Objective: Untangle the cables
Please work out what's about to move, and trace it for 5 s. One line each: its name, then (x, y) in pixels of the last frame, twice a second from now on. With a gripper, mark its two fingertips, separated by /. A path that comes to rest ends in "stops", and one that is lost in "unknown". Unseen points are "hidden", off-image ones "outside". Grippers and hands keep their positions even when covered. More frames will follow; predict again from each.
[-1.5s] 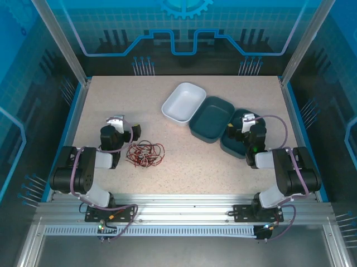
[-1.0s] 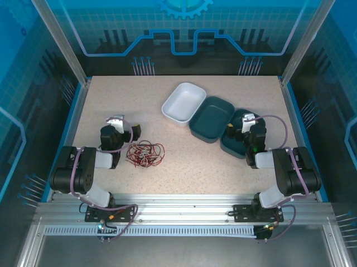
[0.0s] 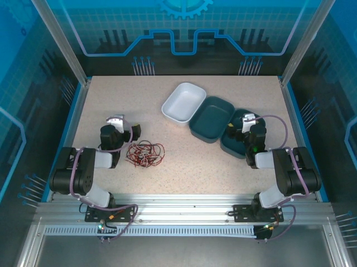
tangle of red and white cables: (145, 154) (145, 154) (145, 154) (149, 155) (161, 155) (171, 154) (171, 154) (172, 154) (173, 153) stops
black cable: (146, 150) (146, 150) (146, 150) (151, 151) (162, 151) (172, 150) (172, 150) (172, 150) (172, 149) (173, 142) (174, 127)
black cable: (145, 153) (145, 153) (145, 153) (149, 154) (160, 153) (170, 152) (170, 152) (171, 152) (171, 151) stops
black cable: (150, 152) (150, 152) (150, 152) (154, 153) (166, 153) (176, 152) (177, 152) (178, 151) (179, 151) stops
robot's left gripper: (119, 124)/(137, 125) (105, 114)/(124, 110) (108, 135)/(124, 124) (126, 151)/(140, 142) (160, 146)/(169, 142) (156, 138)/(167, 134) (156, 145)/(166, 143) (160, 146)/(166, 144) stops
robot's right gripper: (231, 124)/(250, 122) (236, 117)/(257, 116) (227, 121)/(248, 122) (205, 124)/(227, 121) (194, 133)/(211, 131) (185, 152)/(194, 151) (181, 159)/(187, 159) (182, 160)/(183, 160) (182, 149)/(183, 149) (180, 134)/(181, 134) (182, 116)/(182, 116)

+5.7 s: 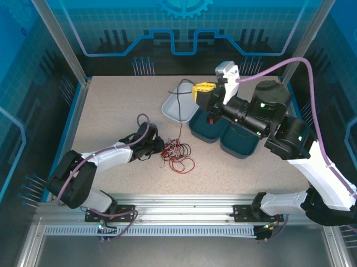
black cable: (180, 100) (183, 97) (185, 94) (186, 94) (181, 103) (179, 109) (179, 111) (180, 109) stops
robot's left gripper: (160, 146)/(162, 145) (157, 144)/(164, 142) (139, 139)/(157, 134) (133, 141)/(151, 135) (132, 142)/(151, 137) (133, 143)/(152, 137) (135, 143)/(153, 138) (135, 143)/(154, 138) (136, 143)/(154, 138) (146, 145)/(163, 141) (159, 147)/(170, 144)
robot's right gripper: (194, 89)/(195, 88) (187, 67)/(187, 66) (192, 57)/(192, 57) (192, 73)/(192, 73) (187, 94)/(187, 94) (184, 109)/(185, 109) (179, 113)/(184, 112) (180, 101)/(191, 98) (182, 116)/(192, 113) (193, 141)/(199, 140) (191, 148)/(195, 148)

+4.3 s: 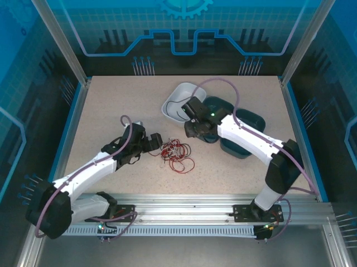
tangle of red and white cables: (175, 153) (175, 153) (175, 153) (174, 154) (171, 155) (167, 156) (166, 157) (165, 157) (166, 157) (170, 153) (170, 152)
black cable: (174, 151) (174, 151) (174, 151) (174, 151) (172, 151) (170, 152) (169, 148) (169, 141) (168, 133) (168, 118) (167, 111)
black cable: (181, 151) (181, 151) (181, 151) (181, 151) (178, 152) (175, 154) (173, 155) (173, 155) (174, 156) (179, 156) (179, 156)
robot's left gripper: (140, 144)/(158, 139) (155, 145)/(168, 142) (159, 147)/(168, 145) (158, 148)/(166, 146) (156, 147)/(165, 145) (152, 146)/(161, 143) (143, 141)/(153, 138) (143, 139)/(157, 135) (144, 140)/(158, 135) stops
robot's right gripper: (190, 131)/(198, 129) (192, 147)/(196, 146) (190, 150)/(195, 150) (186, 147)/(191, 147) (185, 147)/(190, 146) (185, 146)/(185, 146) (177, 149)/(178, 149) (179, 134)/(179, 134) (178, 118)/(178, 118) (176, 98)/(176, 98) (174, 90)/(175, 90)

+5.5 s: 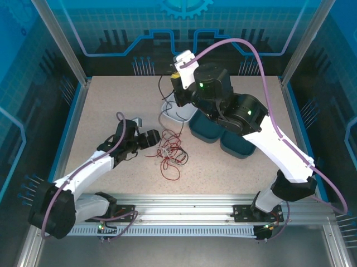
black cable: (167, 101) (155, 94) (167, 98) (175, 97) (180, 100) (182, 103) stops
robot's left gripper: (144, 140)/(158, 136) (137, 138)/(154, 132) (129, 141)/(147, 134) (129, 142)/(146, 134) (128, 142)/(146, 134) (129, 142)/(147, 135) (130, 142)/(148, 135) (131, 143)/(148, 136) (132, 143)/(149, 137) stops
robot's right gripper: (175, 77)/(175, 77) (174, 72)/(175, 72) (190, 65)/(190, 65) (193, 75)/(193, 75) (196, 87)/(196, 87) (195, 93)/(197, 93) (191, 91)/(195, 91) (190, 96)/(194, 96) (194, 93)/(199, 93) stops

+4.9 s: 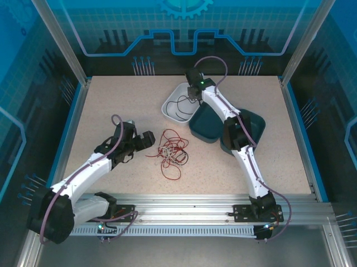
black cable: (185, 104) (184, 105) (181, 104) (175, 103) (174, 105) (177, 110) (180, 111) (181, 108) (182, 106) stops
robot's left gripper: (133, 144)/(151, 138) (133, 144)/(151, 138) (133, 144)/(151, 138) (133, 142)/(150, 136) (132, 142)/(150, 136) (132, 143)/(150, 137) (133, 143)/(150, 137) (142, 143)/(157, 139) (157, 148)/(170, 146) (159, 149)/(162, 148) (152, 152)/(156, 151)
robot's right gripper: (196, 95)/(200, 95) (193, 96)/(197, 96) (191, 95)/(192, 95) (181, 80)/(182, 80) (180, 94)/(180, 94) (182, 96)/(182, 96) (183, 103)/(187, 102) (185, 105)/(190, 103) (192, 144)/(198, 143) (188, 157)/(194, 156) (180, 157)/(186, 157)

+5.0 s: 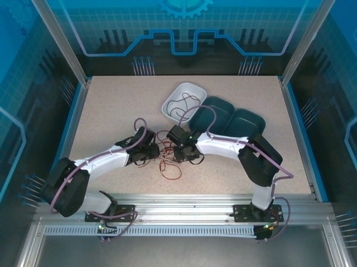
black cable: (176, 156) (176, 156) (176, 156) (178, 154) (182, 149) (189, 135) (197, 115) (200, 100) (194, 95) (188, 88) (185, 84)
robot's left gripper: (152, 152)/(156, 151) (152, 152)/(157, 151) (153, 152)/(158, 151) (152, 152)/(156, 151) (149, 152)/(151, 151) (148, 151)/(150, 151) (148, 151)/(150, 151) (148, 150)/(150, 149) (143, 147)/(156, 143) (133, 145)/(151, 140) (130, 145)/(148, 140)
robot's right gripper: (180, 158)/(186, 157) (183, 158)/(187, 157) (183, 157)/(186, 156) (190, 150)/(191, 150) (199, 139)/(199, 139) (203, 129)/(203, 129) (211, 117)/(211, 117) (219, 100)/(220, 100) (204, 80)/(205, 80) (196, 52)/(197, 52) (192, 55)/(192, 55)

